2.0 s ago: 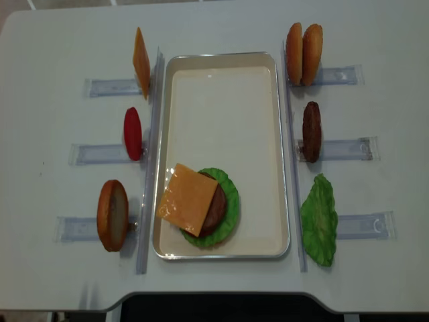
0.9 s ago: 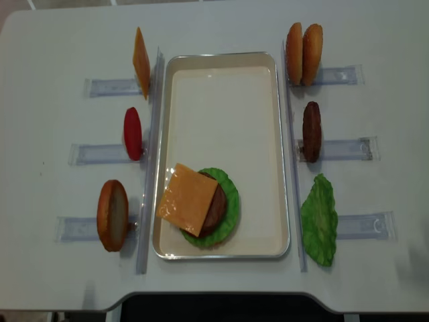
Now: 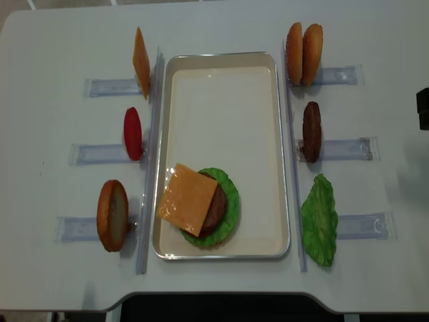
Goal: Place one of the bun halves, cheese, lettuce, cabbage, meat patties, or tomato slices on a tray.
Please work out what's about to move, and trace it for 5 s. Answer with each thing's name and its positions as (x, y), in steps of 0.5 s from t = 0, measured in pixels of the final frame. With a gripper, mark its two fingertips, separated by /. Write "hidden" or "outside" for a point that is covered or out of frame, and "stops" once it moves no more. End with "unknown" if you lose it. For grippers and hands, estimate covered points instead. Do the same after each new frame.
black robot gripper: (418, 109)/(422, 127) (404, 79)/(417, 92) (390, 50)/(413, 57) (374, 25)/(405, 26) (366, 18)/(396, 20) (336, 23)/(370, 26) (313, 24)/(348, 28) (291, 25)/(325, 30) (280, 33)/(313, 38) (278, 36)/(310, 41) (279, 37)/(311, 41)

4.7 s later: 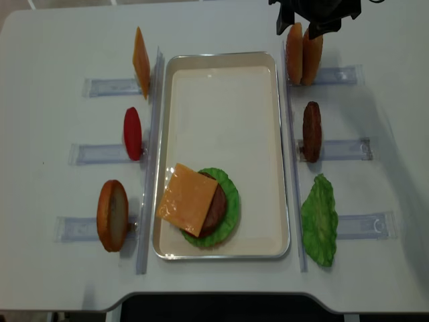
sesame top bun half: (295, 54) (295, 54) (295, 54) (295, 54) (295, 54) (295, 54) (295, 53) (295, 53) (296, 40) (296, 25) (287, 32)
black robot gripper: (279, 34)/(311, 39) (279, 39)/(310, 43) (278, 44)/(310, 46) (278, 46)/(309, 47) (278, 50)/(308, 50) (282, 55)/(307, 54) (288, 55)/(305, 53) (288, 54)/(305, 52) (290, 40)/(307, 39) (291, 24)/(308, 24) (281, 29)/(300, 30)

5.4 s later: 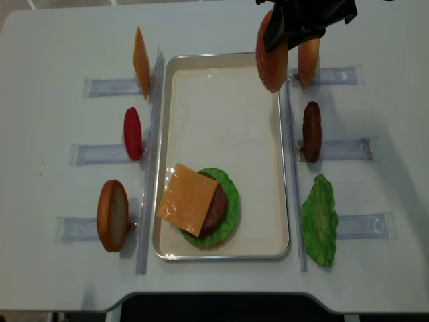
sesame top bun half: (272, 51) (251, 104) (210, 150) (175, 166) (172, 188) (189, 177) (186, 187) (188, 188) (188, 198) stops
black robot gripper: (267, 49)/(288, 50) (248, 102)/(266, 104) (206, 151)/(224, 155) (172, 170)/(191, 174) (169, 188)/(187, 191) (187, 177)/(204, 180) (184, 186)/(202, 189) (187, 185)/(204, 189) (186, 193)/(202, 197) (186, 193)/(203, 196) (189, 192)/(206, 195)

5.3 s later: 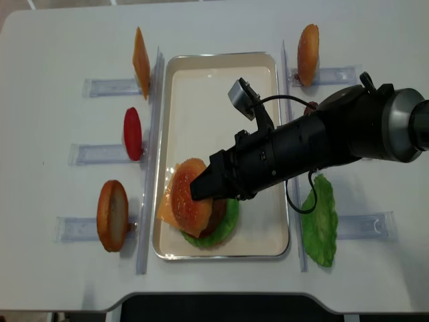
sesame top bun half: (192, 196) (192, 195) (193, 196) (198, 194) (201, 193) stops
black robot gripper: (191, 192)/(207, 195) (191, 192)/(207, 195) (190, 193)/(206, 197) (192, 189)/(207, 195) (195, 185)/(209, 194) (199, 183)/(211, 193) (202, 186)/(215, 194) (207, 174)/(224, 182) (222, 134)/(248, 145) (272, 65)/(298, 79) (333, 70)/(355, 81)

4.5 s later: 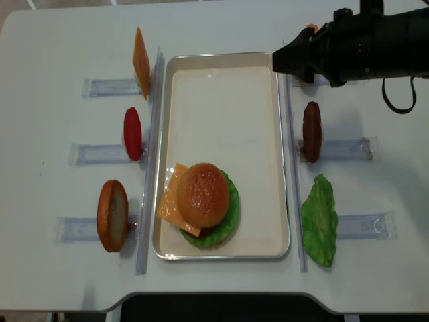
black robot gripper: (273, 62)/(300, 76) (335, 70)/(358, 81) (377, 98)/(391, 105) (387, 99)/(391, 118) (416, 92)/(418, 113) outside outside outside outside outside outside

